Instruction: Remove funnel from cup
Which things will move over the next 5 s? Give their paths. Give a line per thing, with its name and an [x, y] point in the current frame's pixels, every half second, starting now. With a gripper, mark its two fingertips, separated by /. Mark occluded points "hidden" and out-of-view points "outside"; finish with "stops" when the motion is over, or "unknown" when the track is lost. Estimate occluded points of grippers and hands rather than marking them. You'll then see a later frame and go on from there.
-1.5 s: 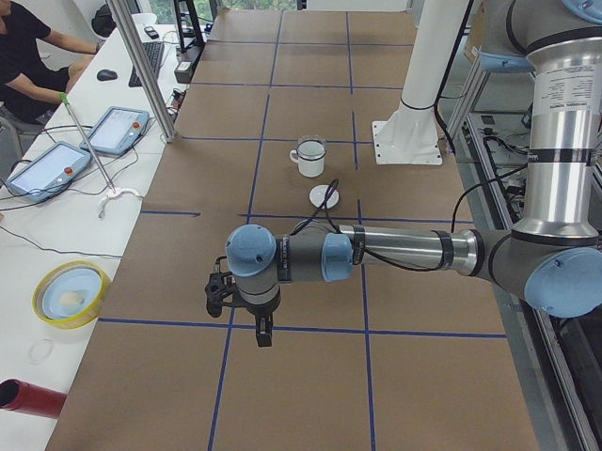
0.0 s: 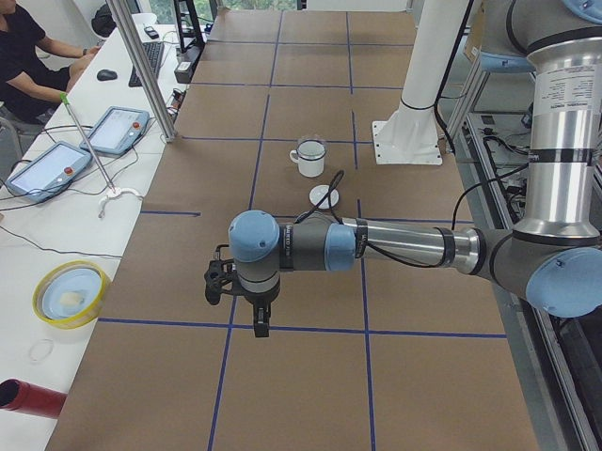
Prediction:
clear glass funnel: [311, 148] [311, 148] [311, 148] [311, 148] [311, 148] [311, 148] [311, 148] [311, 148] [308, 140] [302, 129] [296, 119]
robot's left gripper: [264, 330]/[266, 294] [261, 322]/[263, 286] [260, 277]/[257, 246] [260, 212]/[250, 187] [278, 159]/[262, 142] [297, 138]/[279, 127] [302, 142]/[285, 134] [308, 146]/[293, 138] [305, 145]/[299, 142] [300, 133]/[300, 132] [285, 111]/[284, 111]

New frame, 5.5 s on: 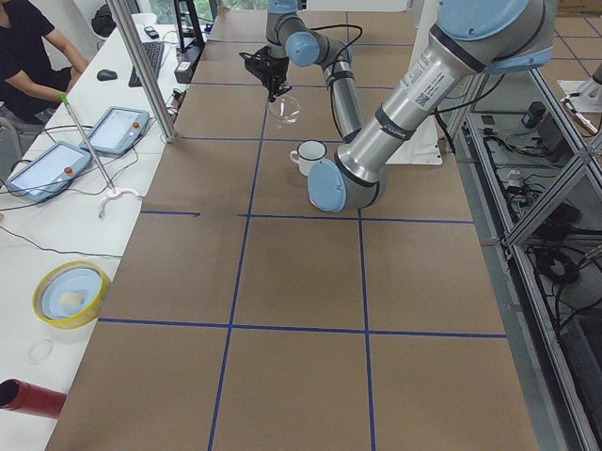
clear glass funnel: [284, 110] [246, 128] [221, 144] [226, 157] [230, 169] [232, 175] [234, 179] stops
robot's left gripper: [258, 98]/[258, 98] [230, 112]/[230, 111] [209, 133]/[208, 132] [217, 149]/[217, 148] [222, 157]/[222, 157] [226, 164]/[225, 162] [231, 169]/[223, 154] [248, 173]/[236, 153] [273, 179]/[259, 160] [310, 188]/[295, 173] [335, 196]/[319, 182]

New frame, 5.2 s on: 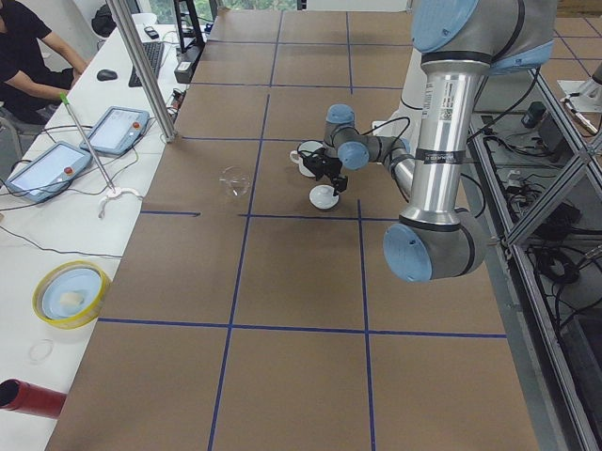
white round lid: [324, 196] [324, 196] [324, 197] [324, 198] [323, 187] [323, 175] [322, 163] [320, 149] [318, 145] stops
robot's left gripper: [334, 196]/[319, 182] [329, 195]/[315, 182] [330, 198]/[317, 187] [330, 197]/[322, 189] [329, 196]/[323, 191] [330, 184]/[324, 179] [326, 153]/[320, 148] [324, 143]/[318, 139] [321, 140]/[315, 136] stops

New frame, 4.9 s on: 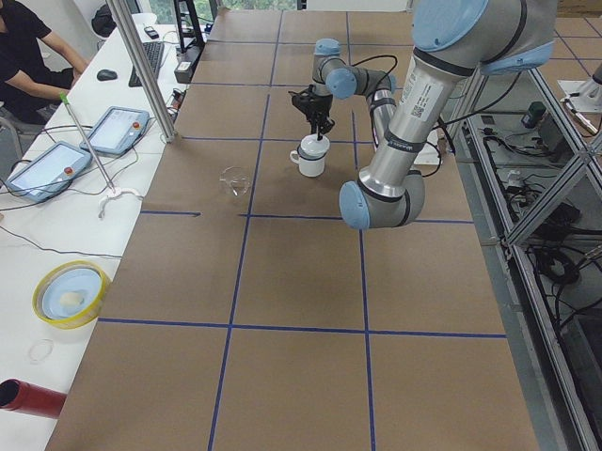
robot's left gripper: [319, 141]/[313, 136] [317, 142]/[312, 138] [317, 142]/[312, 138] [317, 143]/[311, 139] [316, 144]/[310, 138] [317, 145]/[305, 132] [291, 155]/[284, 139] [260, 201]/[259, 179] [243, 285]/[249, 254] [251, 335]/[257, 300] [272, 344]/[275, 308]

